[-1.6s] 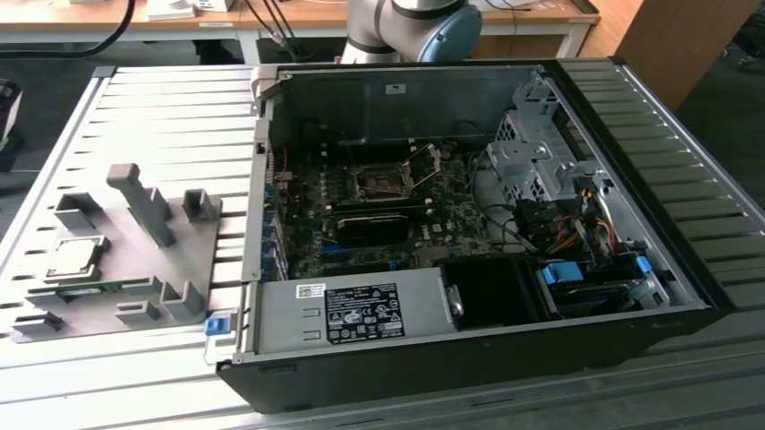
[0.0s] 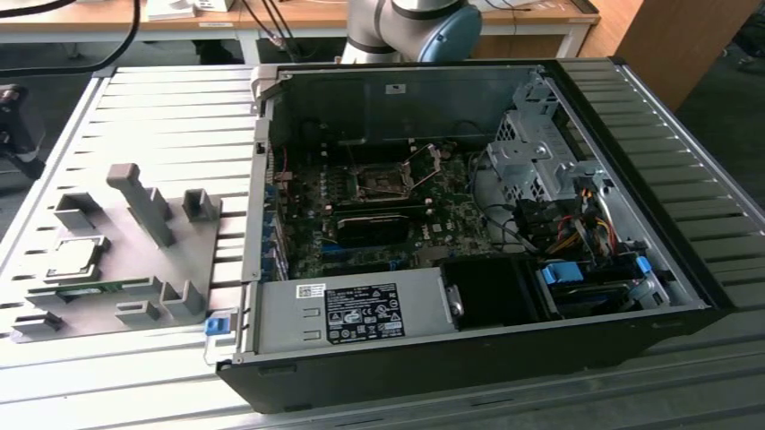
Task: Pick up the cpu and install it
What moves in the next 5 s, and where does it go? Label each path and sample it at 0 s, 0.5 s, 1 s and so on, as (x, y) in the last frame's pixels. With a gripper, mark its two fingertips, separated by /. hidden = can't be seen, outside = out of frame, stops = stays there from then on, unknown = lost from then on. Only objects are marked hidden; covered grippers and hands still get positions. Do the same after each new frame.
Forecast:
gripper: (45, 195)/(7, 198) (54, 196)/outside (56, 199)/(2, 202) (58, 201)/(4, 204) (60, 203)/(6, 207) (62, 205)/(9, 208) (63, 206)/(10, 210) (64, 207)/(11, 210) (64, 207)/(11, 210) (65, 209)/(12, 213) (67, 211)/(14, 217)

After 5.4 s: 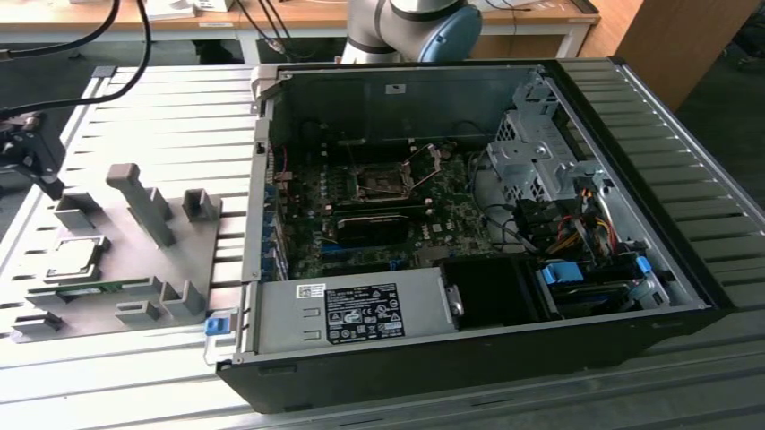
gripper: (68, 212)/(14, 219) (68, 214)/(16, 220) (69, 215)/(16, 221) (70, 217)/(17, 222) (71, 218)/(18, 224) (74, 218)/(15, 224) (77, 218)/(12, 225) (77, 220)/(13, 227) (78, 221)/(15, 228) stops

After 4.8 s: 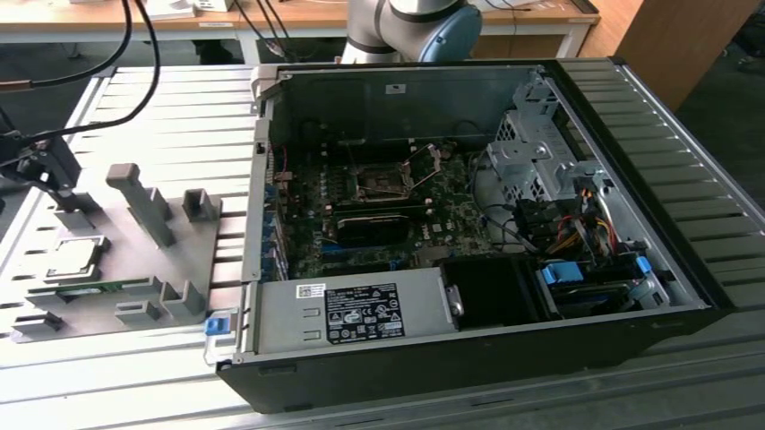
gripper: (80, 224)/(17, 231) (82, 227)/(19, 233) (81, 229)/(19, 235) (81, 230)/(19, 236) (82, 231)/(20, 237) (83, 233)/(22, 238) (84, 235)/(23, 240) stops

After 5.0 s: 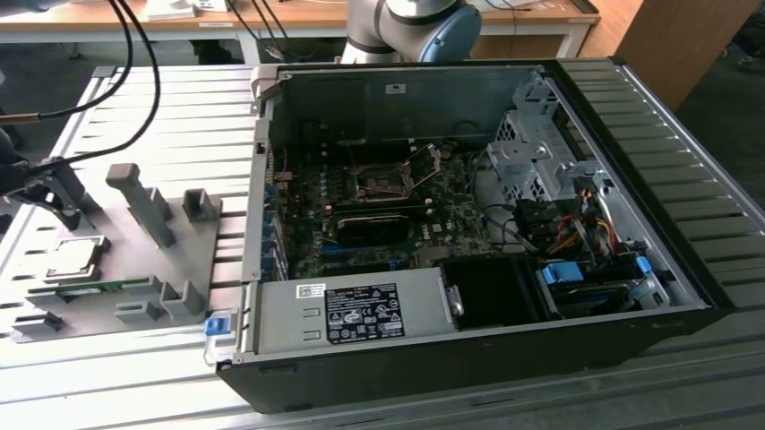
gripper: (84, 240)/(24, 245) (85, 241)/(25, 246) (86, 242)/(26, 247) (87, 243)/(28, 248) (89, 245)/(30, 249) (90, 247)/(32, 251) (93, 249)/(35, 253) (94, 250)/(36, 254) (95, 251)/(38, 255) (98, 253)/(41, 258) (101, 255)/(45, 260)

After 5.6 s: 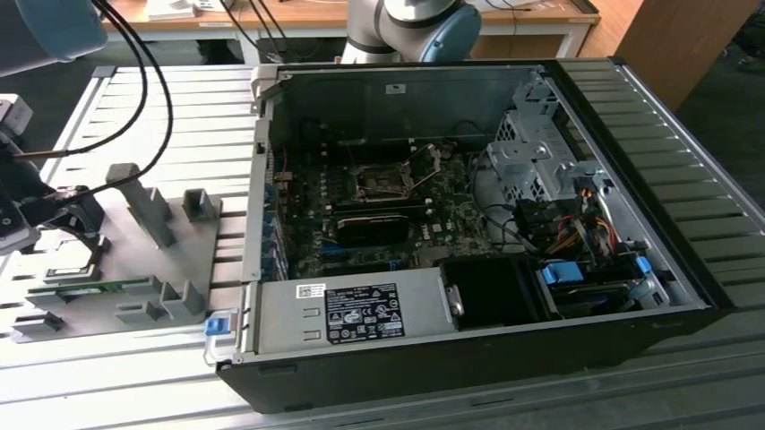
gripper: (104, 258)/(48, 263) (106, 260)/(51, 265) (108, 261)/(54, 267) (110, 263)/(56, 268) (108, 265)/(61, 270) (109, 266)/(61, 270) (109, 267)/(63, 272) (107, 268)/(66, 272) stops

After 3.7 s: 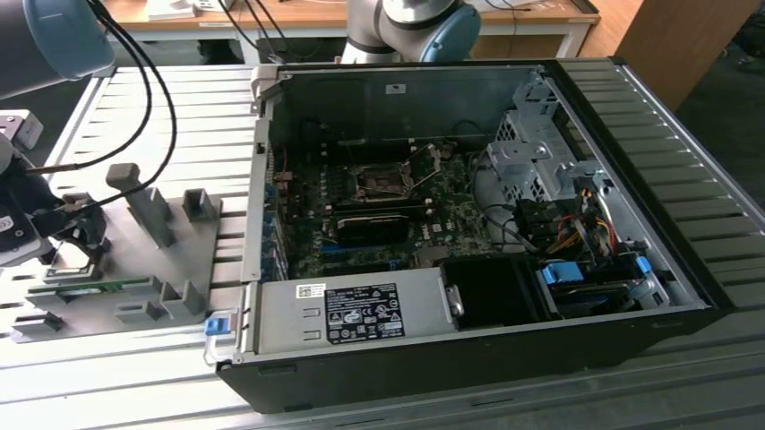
silver square CPU chip: (74, 257) (74, 257) (74, 257) (74, 257) (73, 256) (69, 253) (63, 248) (58, 243) (55, 241) (52, 238) (49, 236)
gripper: (107, 268)/(67, 272) (107, 268)/(66, 272) (103, 269)/(69, 272) (103, 269)/(69, 272) (103, 268)/(69, 272) (101, 266)/(66, 270) (96, 262)/(61, 266) (91, 258)/(55, 261) (88, 255)/(51, 258) (85, 253)/(49, 256) (83, 251)/(46, 254)

